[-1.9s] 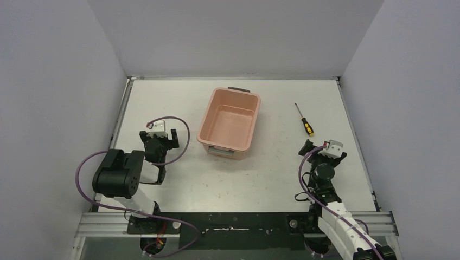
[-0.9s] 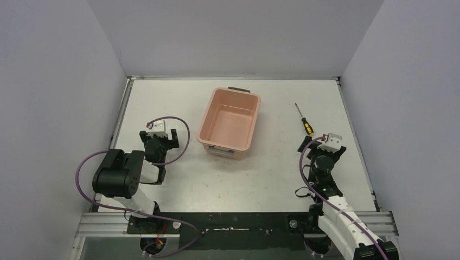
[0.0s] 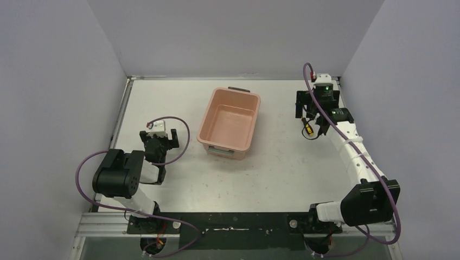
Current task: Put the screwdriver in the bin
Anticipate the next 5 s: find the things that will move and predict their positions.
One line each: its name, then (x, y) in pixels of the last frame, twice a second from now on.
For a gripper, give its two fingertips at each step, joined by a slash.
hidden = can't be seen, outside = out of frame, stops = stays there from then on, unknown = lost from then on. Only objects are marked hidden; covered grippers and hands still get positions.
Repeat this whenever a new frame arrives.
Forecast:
black and yellow screwdriver: (305, 121) (305, 121) (305, 121) (305, 121) (307, 117) (307, 104) (271, 92) (236, 100) (227, 110) (227, 119) (229, 125)
right gripper: (298, 116)/(336, 116) (299, 119)/(329, 118) (299, 125)/(322, 123) (302, 127)/(314, 125) (305, 123)/(311, 123) (304, 111)/(310, 112) (268, 101)/(274, 103) (233, 109)/(240, 111) (224, 119)/(231, 120) (224, 127)/(231, 128) (226, 133)/(232, 133)

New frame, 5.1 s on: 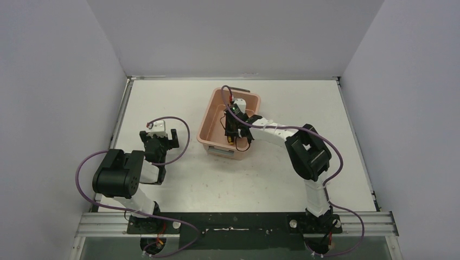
right gripper: (226, 134)/(233, 134) (224, 134)/(238, 134) (224, 117)/(251, 117) (241, 106)/(275, 106) (287, 108)/(321, 108) (315, 114)/(351, 116) (315, 115)/(352, 117) (315, 114)/(351, 117) (314, 112)/(348, 118) (292, 113)/(325, 118) (261, 114)/(292, 115)

